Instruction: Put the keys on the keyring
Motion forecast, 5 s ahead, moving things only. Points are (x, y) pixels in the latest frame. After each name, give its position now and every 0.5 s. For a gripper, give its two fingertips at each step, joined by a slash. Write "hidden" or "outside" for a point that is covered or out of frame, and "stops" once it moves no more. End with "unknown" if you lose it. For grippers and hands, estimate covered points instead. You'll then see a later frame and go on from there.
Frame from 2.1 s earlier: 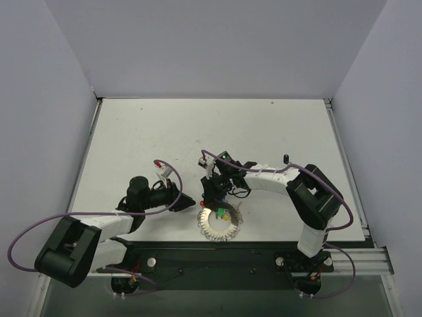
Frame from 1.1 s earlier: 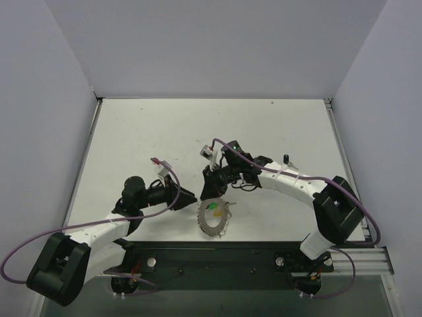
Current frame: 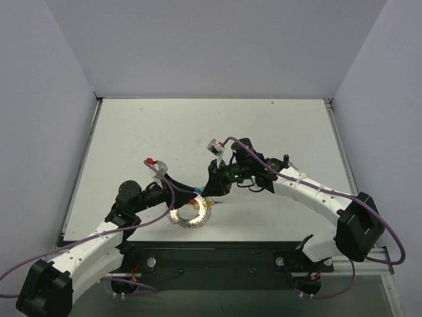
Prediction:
large metal keyring disc with coloured keys: (189, 210) (189, 209) (189, 209) (189, 209) (189, 209) (189, 209) (189, 209) (189, 209) (188, 205) (185, 203) (192, 202)
robot's left gripper: (194, 189)/(197, 193) (162, 182)/(175, 182) (146, 180)/(159, 174) (147, 175)/(160, 169) (147, 170)/(159, 164) (145, 169)/(157, 163) (144, 170)/(156, 164) (143, 171)/(155, 165) (142, 171)/(154, 165) (148, 167)/(159, 164) (163, 160)/(169, 166)
robot's right gripper: (202, 195)/(203, 193) (194, 193)/(201, 186) (179, 191)/(191, 182) (177, 191)/(184, 185) (170, 205)/(177, 195) (169, 204)/(173, 197) (165, 202)/(170, 196) (168, 201)/(171, 196) (169, 197)/(170, 196) (174, 191)/(175, 189) (184, 182)/(185, 181)

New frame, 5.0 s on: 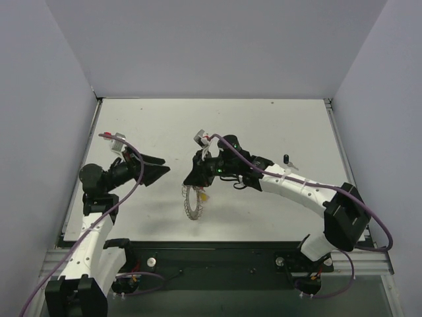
large metal keyring disc with coloured keys: (193, 201) (186, 198) (191, 195) (194, 195) (189, 200) (191, 196) (194, 195) (198, 195) (201, 195) (200, 195) (190, 196)
robot's left gripper: (164, 160)/(169, 167) (178, 172)/(181, 181) (177, 167)/(180, 174) (181, 169)/(184, 176) (183, 167)/(184, 173) (184, 167)/(185, 172) (189, 169)/(190, 175) (187, 171)/(189, 178) (188, 172)/(190, 179) (189, 174)/(191, 181) (180, 168)/(184, 175)
robot's right gripper: (185, 182)/(185, 180) (186, 171)/(186, 169) (188, 171)/(188, 170) (189, 172)/(190, 170) (189, 173)/(190, 172) (190, 167)/(190, 166) (189, 167)/(189, 166) (190, 165)/(190, 164) (190, 166)/(190, 164) (190, 166)/(190, 164) (190, 169)/(190, 168)

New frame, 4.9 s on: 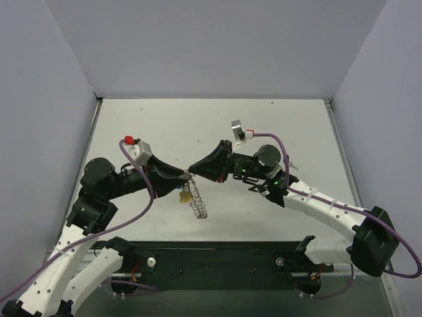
large metal keyring disc with coloured keys: (195, 196) (188, 198) (190, 201) (203, 206) (206, 214) (206, 211) (205, 206) (204, 204) (202, 206) (205, 202) (206, 204)
robot's left gripper: (184, 172)/(187, 179) (179, 164)/(184, 172) (189, 177)/(191, 184) (190, 181)/(189, 192) (191, 181)/(191, 188) (192, 181)/(191, 188) (191, 182)/(191, 190) (192, 183)/(193, 191) (196, 184)/(197, 193) (191, 178)/(193, 186) (197, 174)/(197, 180)
robot's right gripper: (190, 168)/(190, 166) (190, 173)/(190, 171) (190, 177)/(190, 175) (197, 184)/(196, 182) (199, 189)/(198, 187) (198, 188)/(197, 186) (198, 183)/(197, 181) (200, 180)/(199, 178) stops

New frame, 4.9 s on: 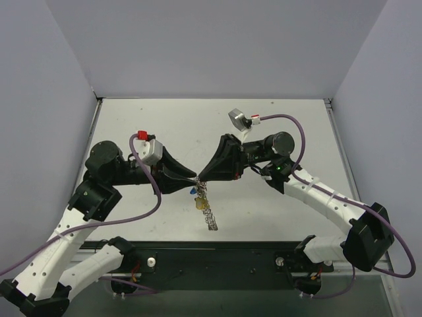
large metal keyring disc with coloured keys: (206, 205) (206, 203) (207, 200) (212, 200) (212, 194) (208, 191) (216, 195) (216, 201) (217, 198) (217, 200) (216, 206)
robot's left gripper: (196, 175)/(197, 181) (199, 174)/(199, 179) (201, 175)/(201, 176) (207, 179)/(207, 181) (209, 178)/(209, 178) (205, 177)/(205, 177) (203, 176)/(203, 176) (204, 178)/(204, 178) (205, 178)/(205, 178) (206, 179)/(206, 179) (202, 168)/(205, 180)
robot's right gripper: (200, 177)/(199, 175) (201, 176)/(200, 175) (202, 175)/(201, 173) (205, 178)/(204, 176) (208, 179)/(206, 174) (212, 175)/(211, 158) (211, 171)/(213, 160) (206, 174)/(206, 167) (209, 178)/(209, 170) (206, 182)/(206, 176) (206, 183)/(206, 181)

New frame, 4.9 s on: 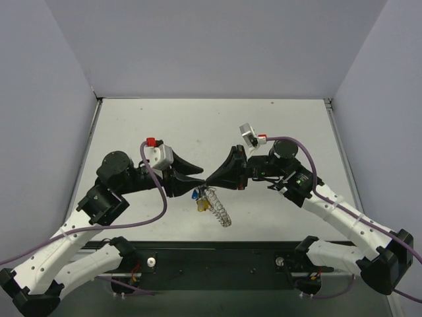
large metal keyring disc with coloured keys: (216, 206) (216, 202) (219, 205) (221, 207) (221, 211) (221, 211) (221, 209) (221, 211) (227, 219) (227, 218) (227, 214)
robot's left gripper: (203, 170)/(205, 180) (194, 162)/(200, 178) (200, 180)/(201, 191) (204, 192)/(204, 200) (204, 195)/(204, 195) (204, 192)/(204, 192) (207, 182)/(207, 182) (204, 181)/(205, 187) (203, 195)/(201, 205) (202, 194)/(201, 202) (199, 188)/(199, 200)
robot's right gripper: (206, 182)/(206, 180) (207, 187)/(207, 184) (211, 192)/(210, 190) (211, 193)/(210, 190) (211, 193)/(210, 191) (212, 193)/(211, 191) (213, 193)/(213, 190) (214, 195)/(214, 192) (221, 203)/(219, 201) (221, 202)/(219, 200) (221, 198)/(220, 195)

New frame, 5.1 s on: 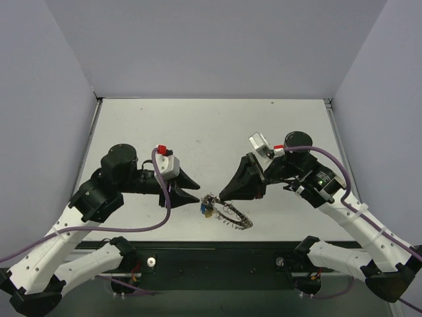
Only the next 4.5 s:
robot's left gripper: (200, 187)/(200, 199) (204, 188)/(204, 201) (206, 189)/(207, 203) (204, 191)/(204, 197) (203, 186)/(204, 199) (204, 188)/(204, 193) (206, 183)/(207, 192) (207, 187)/(208, 193) (206, 191)/(206, 191) (200, 190)/(200, 195)

